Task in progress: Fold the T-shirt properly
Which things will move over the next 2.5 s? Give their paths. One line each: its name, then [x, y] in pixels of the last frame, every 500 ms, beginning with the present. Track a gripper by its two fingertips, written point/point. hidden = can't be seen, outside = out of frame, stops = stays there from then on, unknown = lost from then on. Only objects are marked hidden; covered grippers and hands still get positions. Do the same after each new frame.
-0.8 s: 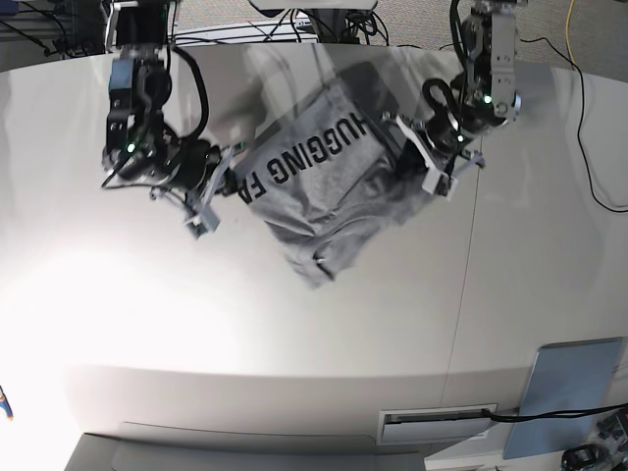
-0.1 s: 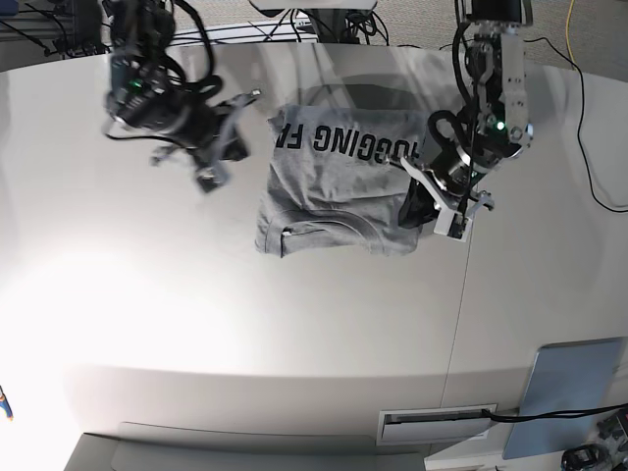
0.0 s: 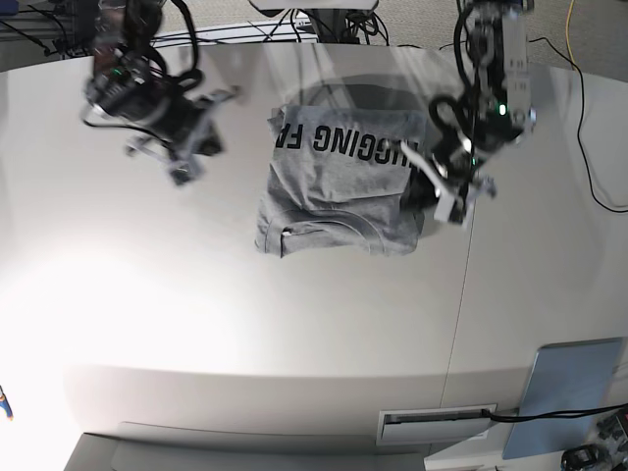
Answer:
robot's left gripper: [409, 213]/[408, 212] [484, 83]/[483, 82] outside outside [427, 6]/[416, 8] outside/[403, 0]
robot's right gripper: [222, 141]/[220, 142] [107, 50]/[106, 50] outside outside [192, 11]/[191, 11] [192, 12]/[191, 12]

